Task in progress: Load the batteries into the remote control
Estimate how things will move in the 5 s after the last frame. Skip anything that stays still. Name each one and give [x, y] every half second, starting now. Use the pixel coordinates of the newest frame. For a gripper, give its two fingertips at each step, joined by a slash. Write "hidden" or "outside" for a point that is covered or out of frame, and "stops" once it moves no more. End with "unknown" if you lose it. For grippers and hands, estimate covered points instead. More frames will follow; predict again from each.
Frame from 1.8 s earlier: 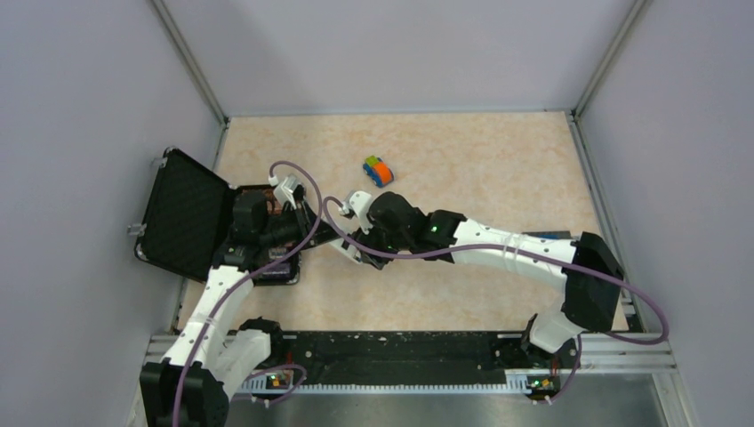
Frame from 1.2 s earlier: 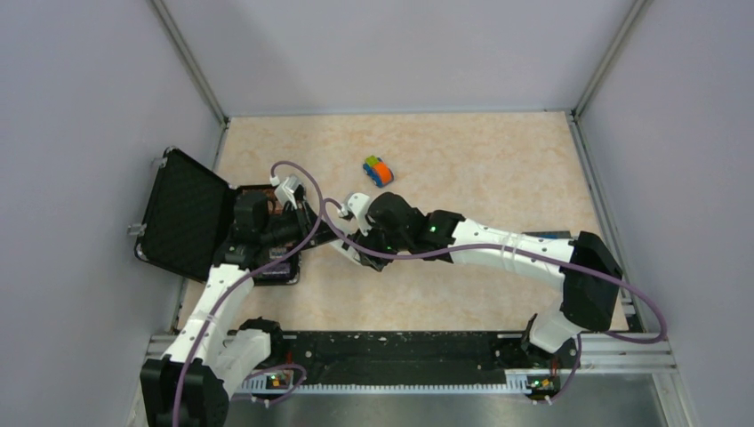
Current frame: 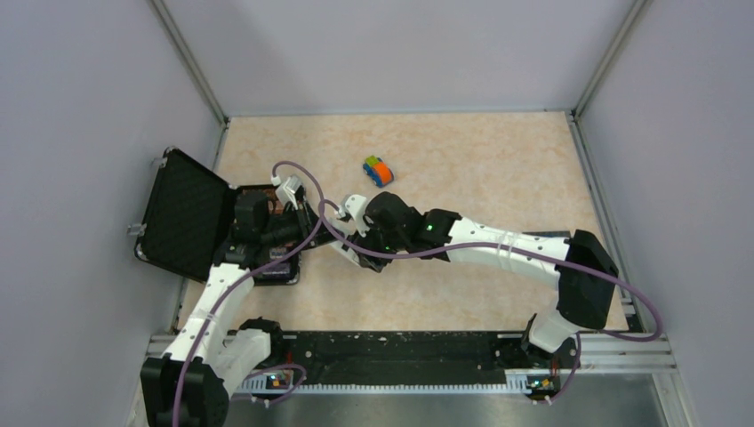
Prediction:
white remote control: [342, 244] [341, 244] [341, 244] [341, 245] [341, 245] [341, 246] [342, 245] [343, 240] [341, 229] [338, 217] [338, 212]
robot's left gripper: [340, 235]/[343, 234] [340, 234]/[343, 233] [339, 234]/[343, 234] [339, 235]/[342, 234] [339, 236]/[342, 236] [338, 237]/[342, 237] [339, 235]/[342, 235] [340, 231]/[343, 230] [340, 222]/[342, 221] [337, 213]/[340, 211] [336, 210]/[338, 208]
robot's right gripper: [362, 262]/[370, 248] [361, 263]/[369, 249] [361, 262]/[369, 248] [360, 263]/[368, 249] [360, 263]/[368, 250] [361, 263]/[368, 252] [360, 261]/[367, 250] [362, 256]/[371, 245] [360, 248]/[374, 238] [359, 237]/[373, 231] [357, 231]/[378, 223]

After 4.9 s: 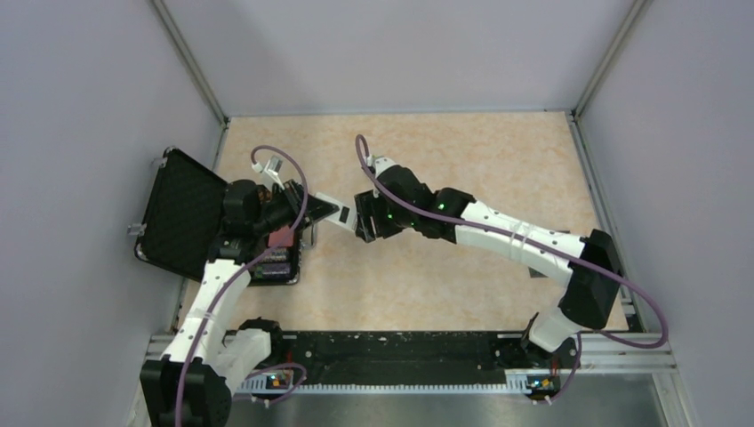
white remote control: [337, 212] [343, 206] [340, 189] [338, 179] stops
robot's left gripper: [335, 209]/[338, 207] [335, 204]/[338, 202] [334, 184]/[334, 181] [332, 175]/[332, 171] stops
robot's right gripper: [358, 232]/[377, 224] [362, 206]/[390, 202] [362, 193]/[384, 199] [362, 181]/[375, 189] [360, 176]/[367, 183] [352, 178]/[356, 183] [345, 179]/[348, 184] [346, 180]/[350, 185] [341, 178]/[345, 183] [340, 179]/[342, 181] [336, 174]/[338, 177]

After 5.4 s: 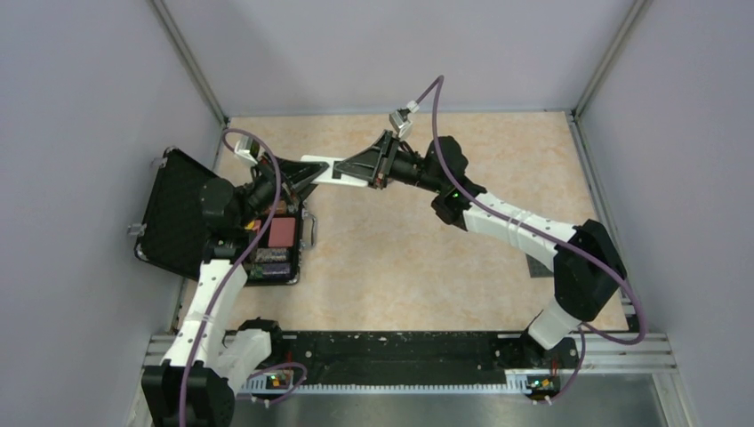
white remote control: [333, 171] [335, 173] [339, 184] [341, 193] [341, 202] [339, 198] [329, 181] [324, 178] [328, 186] [333, 194] [338, 202]
robot's left gripper: [330, 167]/[328, 163] [328, 165]/[327, 162] [334, 182]/[334, 178] [336, 189]/[337, 189] [338, 195]/[338, 195] [337, 194]/[337, 194] [326, 172]/[333, 165] [321, 170]/[332, 156] [319, 180]/[328, 166] [321, 182]/[331, 170] [330, 181]/[342, 183]
robot's right gripper: [334, 168]/[335, 171] [331, 164]/[332, 167] [344, 161]/[349, 172] [362, 184]/[368, 182] [361, 212]/[361, 200] [355, 214]/[355, 212] [342, 197]/[343, 195] [337, 191]/[339, 188] [342, 198]/[345, 195] [336, 206]/[348, 193] [345, 198]/[359, 175]

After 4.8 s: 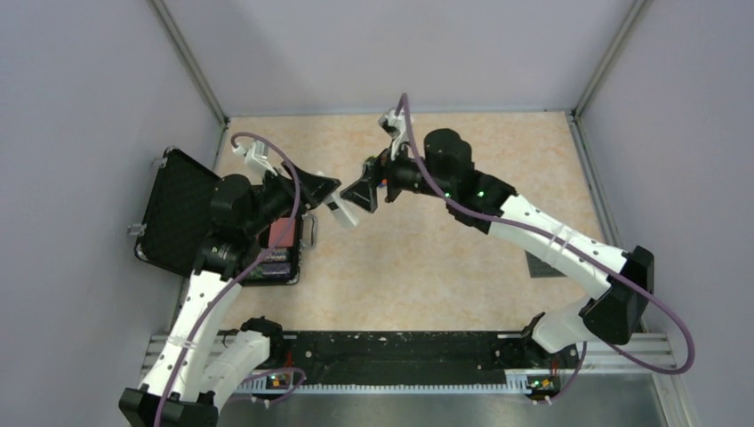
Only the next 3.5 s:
white remote control: [337, 201] [340, 205] [341, 207] [347, 201] [437, 213] [472, 209] stops
robot's left gripper: [326, 185]/[338, 180] [337, 181]/[345, 187] [342, 182]/[348, 190] [321, 178]/[340, 180] [268, 208]/[299, 194] [270, 233]/[300, 218] [266, 251]/[296, 230] [261, 253]/[290, 234]
robot's right gripper: [341, 193]/[361, 172] [345, 219]/[350, 196] [340, 218]/[340, 207] [341, 209]/[346, 202] [446, 221]/[462, 225] [463, 211]/[483, 213] [460, 203]/[494, 207] [531, 172]/[570, 186]

